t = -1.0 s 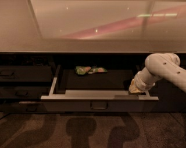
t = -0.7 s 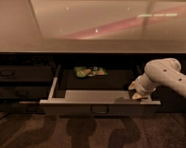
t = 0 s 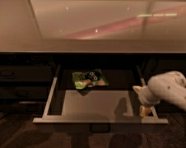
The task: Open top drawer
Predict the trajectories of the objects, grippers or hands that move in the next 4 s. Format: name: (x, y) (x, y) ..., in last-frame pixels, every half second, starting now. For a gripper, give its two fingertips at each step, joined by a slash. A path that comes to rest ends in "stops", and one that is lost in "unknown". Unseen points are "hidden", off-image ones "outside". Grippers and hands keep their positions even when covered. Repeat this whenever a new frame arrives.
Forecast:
grey drawer with black handle: (100, 99) (100, 103) (100, 104) (100, 104) (100, 104) (100, 109) (101, 111) stops
green chip bag: (90, 79) (90, 82) (90, 84) (90, 84) (90, 84) (90, 89) (90, 91) stops
robot gripper: (133, 87)/(141, 116) (136, 92)/(144, 123) (136, 92)/(142, 124) (136, 90)/(139, 123) (132, 92)/(135, 124) (132, 95)/(135, 131) (131, 98)/(135, 134) (129, 101)/(135, 137) (128, 104)/(135, 139)

